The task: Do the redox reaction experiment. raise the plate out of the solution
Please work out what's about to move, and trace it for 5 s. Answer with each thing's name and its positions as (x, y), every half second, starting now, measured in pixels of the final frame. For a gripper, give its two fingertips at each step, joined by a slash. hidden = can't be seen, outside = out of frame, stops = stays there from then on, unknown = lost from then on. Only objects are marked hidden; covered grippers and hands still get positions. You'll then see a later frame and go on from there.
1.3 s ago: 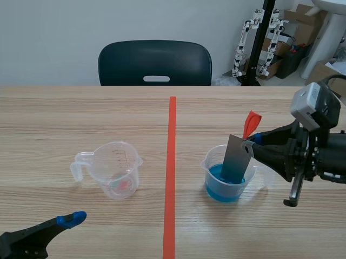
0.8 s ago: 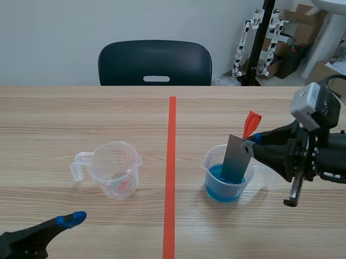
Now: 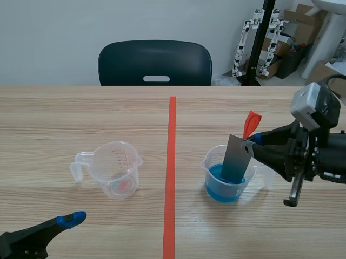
metal plate with red ribbon: (236, 159) (236, 159) (237, 152) (235, 141) (233, 130) (247, 106) (261, 85) (267, 81) stops
robot's left gripper: (82, 223)/outside (82, 223)/outside (37, 256)/outside outside outside (71, 103)/(71, 103) (145, 112)/(145, 112) (175, 110)/(175, 110) (199, 117)/(199, 117) (205, 119)/(205, 119) (207, 119)/(207, 119)
robot's right gripper: (248, 144)/(248, 143) (248, 144)/(248, 143) (249, 138)/(249, 137) (251, 118)/(252, 117) (251, 102)/(251, 101) (273, 70)/(273, 70) (288, 46)/(288, 46) (293, 41)/(293, 41) stops

